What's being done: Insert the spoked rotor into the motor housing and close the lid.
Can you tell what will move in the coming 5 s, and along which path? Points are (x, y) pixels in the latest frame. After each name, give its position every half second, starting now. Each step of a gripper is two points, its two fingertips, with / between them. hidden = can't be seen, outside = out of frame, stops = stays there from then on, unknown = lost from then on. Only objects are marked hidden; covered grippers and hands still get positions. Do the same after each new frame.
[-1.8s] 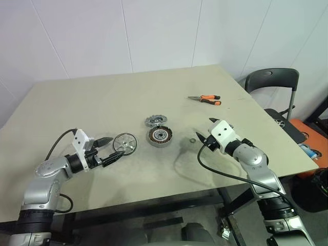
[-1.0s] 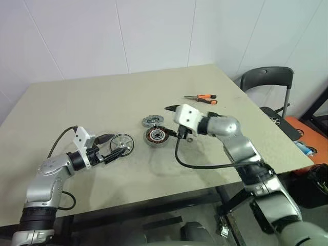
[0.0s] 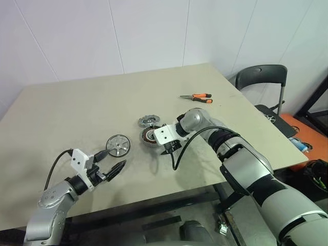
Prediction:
motor housing with copper coils: (153, 136) (152, 136) (151, 136) (161, 144) (168, 152) (170, 153) (172, 153) stops
round gray motor lid: (149, 121) (149, 121) (146, 120) (152, 128) (160, 134) (163, 134) (165, 134) stops
spoked rotor: (118, 146) (118, 146) (117, 146) (118, 146) (118, 146) (121, 145) (123, 144) stops
blue spray can: (298, 145) (298, 145) (297, 144) (298, 144) (299, 145) (302, 147) (306, 150) (308, 151) (307, 151) (307, 151) (308, 153)
left gripper: (110, 150)/(127, 160) (111, 146)/(127, 156) (111, 146)/(128, 156) (111, 146)/(128, 155) (112, 143)/(129, 153) (113, 142)/(129, 151) (113, 141)/(129, 150) (115, 135)/(130, 145) stops
right gripper: (160, 154)/(153, 135) (159, 150)/(153, 135) (157, 147)/(153, 138) (169, 153)/(164, 144) (178, 157)/(173, 147) (179, 140)/(178, 129) (181, 124)/(184, 110) (189, 131)/(199, 121) (186, 140)/(195, 134) (187, 142)/(193, 139) (188, 142)/(193, 140)

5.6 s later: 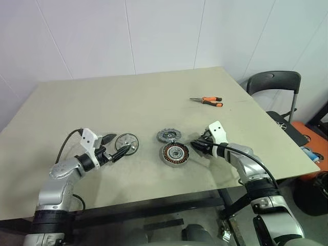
small metal ring: (194, 142) (192, 142) (189, 142) (188, 142) (189, 142) (183, 142) (171, 150) stops
blue spray can: (310, 155) (307, 153) (304, 151) (301, 150) (304, 149) (304, 147) (305, 147) (305, 148) (307, 146) hidden hidden
left gripper: (117, 134)/(131, 145) (117, 133)/(131, 144) (117, 134)/(131, 144) (116, 133)/(131, 144) (118, 132)/(132, 143) (124, 136)/(137, 148) (131, 148)/(142, 163) (133, 150)/(144, 166) stops
right gripper: (190, 142)/(194, 140) (188, 143)/(191, 140) (186, 143)/(189, 140) (184, 142)/(188, 140) (187, 142)/(189, 140) (182, 143)/(184, 139) (169, 151)/(171, 147) (168, 154)/(170, 150) (169, 153)/(171, 150) (169, 153)/(171, 150) (167, 156)/(171, 147)

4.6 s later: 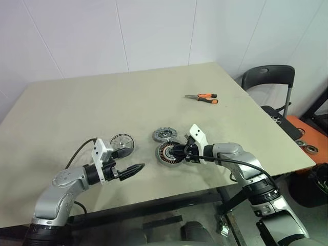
right gripper: (169, 153)/(171, 150) (167, 156)/(172, 147) (170, 149)/(174, 143) (171, 147)/(172, 145) (169, 147)/(171, 144) (169, 138)/(171, 136) (169, 135)/(171, 133) (166, 142)/(168, 140) (167, 138)/(169, 135) (167, 152)/(169, 149) (166, 139)/(168, 137)

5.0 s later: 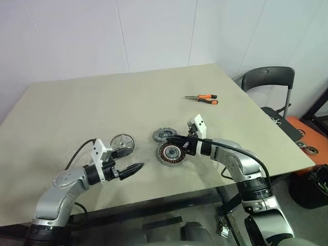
right gripper: (166, 139)/(168, 137) (166, 151)/(168, 149) (165, 142)/(167, 140) (164, 146)/(166, 144) (166, 149)/(168, 147) (164, 144)/(167, 141) (164, 147)/(166, 144) (166, 150)/(168, 147) (165, 145)/(167, 143) stops

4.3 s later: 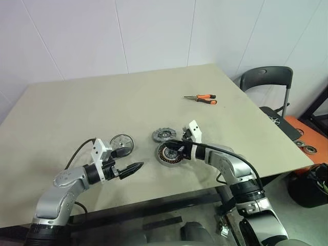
right gripper: (163, 143)/(165, 141) (163, 146)/(165, 143) (163, 148)/(165, 145) (163, 147)/(166, 145) (164, 143)/(166, 141) (164, 140)/(166, 138) (163, 133)/(165, 131) (164, 131)/(166, 128) (162, 140)/(164, 137) (164, 149)/(165, 146) (165, 140)/(167, 138)

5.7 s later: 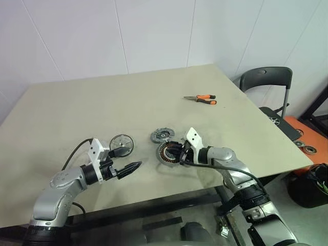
left gripper: (130, 148)/(142, 162) (130, 148)/(142, 162) (130, 148)/(142, 162) (130, 148)/(142, 162) (129, 146)/(141, 160) (90, 126)/(105, 135) (91, 133)/(106, 141) (94, 142)/(108, 147) (99, 145)/(110, 148) (105, 147)/(112, 149) (110, 150)/(114, 151)
right gripper: (166, 150)/(168, 147) (167, 150)/(169, 146) (167, 147)/(168, 142) (168, 141)/(169, 138) (167, 140)/(169, 137) (151, 140)/(152, 135) (132, 149)/(132, 138) (126, 149)/(126, 138) (128, 143)/(129, 132) (134, 140)/(136, 130) (141, 137)/(144, 127)

